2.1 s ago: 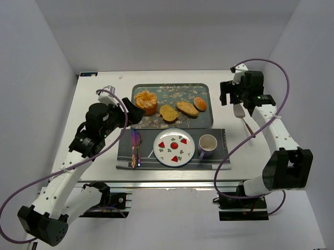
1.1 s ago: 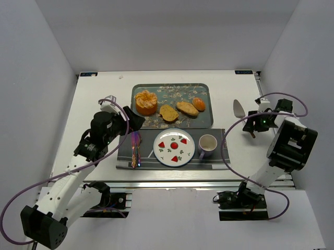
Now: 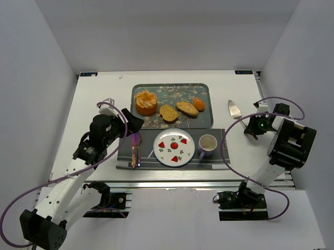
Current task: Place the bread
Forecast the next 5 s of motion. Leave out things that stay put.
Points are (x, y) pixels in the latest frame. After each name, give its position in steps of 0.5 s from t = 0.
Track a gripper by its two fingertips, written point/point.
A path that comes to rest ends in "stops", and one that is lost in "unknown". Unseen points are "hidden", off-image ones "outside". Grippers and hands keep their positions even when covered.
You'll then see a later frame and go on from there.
metal cake server: (240, 117) (228, 102) (214, 97) (208, 99) (207, 108) (206, 112) (207, 110) (206, 106) (200, 107) (186, 120) (183, 127)
small round bun: (199, 104) (199, 104) (199, 104) (199, 105) (198, 107) (195, 110) (196, 106) (196, 102) (190, 104) (177, 123) (170, 145)
robot's right gripper: (245, 132)/(247, 132) (230, 107)/(231, 106) (224, 101)/(225, 100) (222, 103)/(223, 102) (224, 118)/(224, 116) (218, 120)/(219, 119) (219, 117)/(220, 116) (218, 115)/(220, 115) (215, 113)/(216, 112) (203, 128)/(203, 127) (203, 131)/(203, 129)

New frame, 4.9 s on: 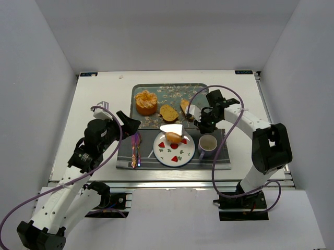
metal cake server: (183, 129) (188, 117) (203, 98) (204, 108) (197, 116) (194, 121) (200, 120) (198, 119) (197, 118) (191, 126) (192, 109)
small round bun: (173, 137) (163, 158) stops
long bread roll: (188, 109) (188, 109) (188, 109) (187, 110) (184, 115) (182, 118) (190, 116) (189, 114) (186, 115) (171, 139) (163, 146)
robot's right gripper: (201, 132)/(202, 131) (204, 124)/(204, 122) (217, 107)/(219, 106) (217, 115)/(218, 114) (209, 123)/(210, 122) (209, 127)/(210, 125) (215, 126)/(215, 125) (214, 125)/(214, 123) (214, 122)/(215, 120) (210, 129)/(210, 127) (209, 116)/(210, 114)

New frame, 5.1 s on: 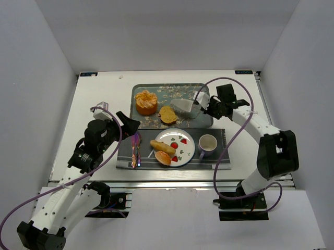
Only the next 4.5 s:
metal cake server: (192, 107) (188, 104) (180, 112) (177, 121) (177, 121) (183, 118) (185, 122) (189, 122) (194, 112) (233, 105)
seeded bread slice: (168, 115) (168, 115) (168, 119) (165, 119) (165, 118) (169, 114) (171, 122) (172, 133) stops
robot's right gripper: (210, 113)/(210, 112) (204, 109)/(205, 107) (197, 114)/(197, 113) (197, 122)/(196, 120) (196, 124)/(196, 123) (199, 120)/(200, 118) (206, 127)/(206, 125) (207, 121)/(207, 119) (213, 115)/(213, 113) (239, 122)/(241, 122)

